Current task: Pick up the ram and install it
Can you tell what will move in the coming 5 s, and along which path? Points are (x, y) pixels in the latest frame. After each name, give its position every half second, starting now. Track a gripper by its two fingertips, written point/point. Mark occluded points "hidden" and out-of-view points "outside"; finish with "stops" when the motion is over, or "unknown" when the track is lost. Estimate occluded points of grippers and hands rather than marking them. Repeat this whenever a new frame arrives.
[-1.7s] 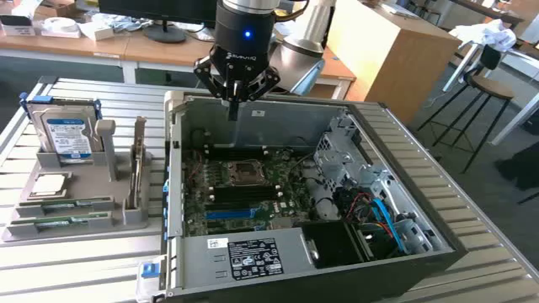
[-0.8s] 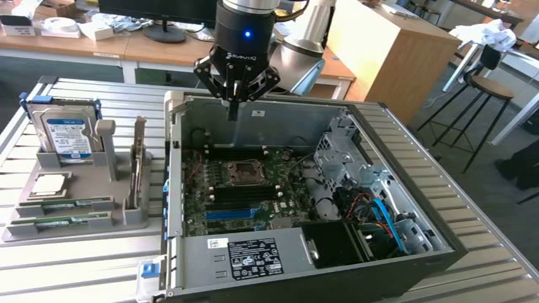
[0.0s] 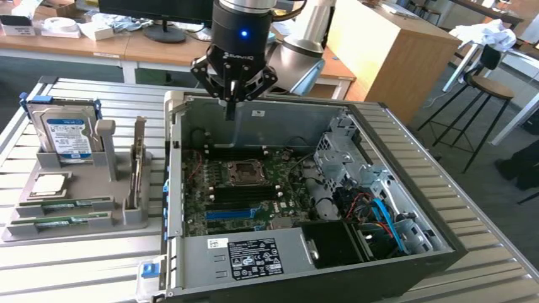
black two-finger gripper: (227, 120)/(232, 120) (218, 119)/(223, 119) (208, 119)/(213, 119) (195, 118)/(200, 118) (179, 118)/(184, 118) (167, 117)/(172, 117) (155, 117)/(160, 117) (141, 116)/(146, 116) (125, 116)/(130, 116) (113, 116)/(118, 116) (101, 115)/(106, 115)

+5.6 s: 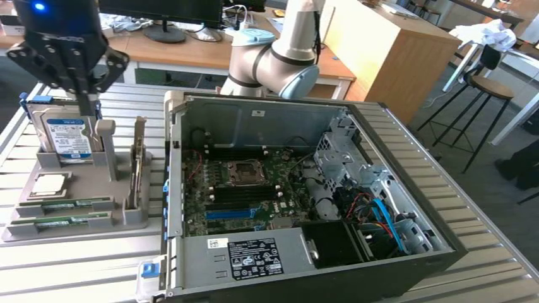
black two-finger gripper: (85, 115)/(90, 115) (72, 115)/(77, 115) (60, 115)/(65, 115) (47, 115)/(52, 115) (40, 114)/(45, 114) (36, 114)/(41, 114) (35, 114)/(41, 114) (35, 116)/(40, 116) (34, 118)/(39, 118) stops

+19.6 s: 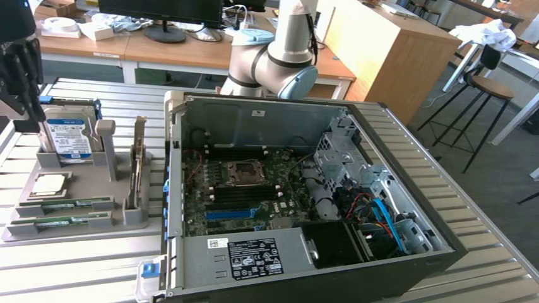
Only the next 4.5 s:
black two-finger gripper: (27, 132)/(29, 130) (28, 135)/(31, 133) (29, 138)/(32, 136) (31, 141)/(33, 139) (32, 143)/(34, 142) (33, 146)/(35, 144) (35, 148)/(36, 146) (36, 151)/(37, 149) (37, 154)/(39, 152) (38, 157)/(40, 155)

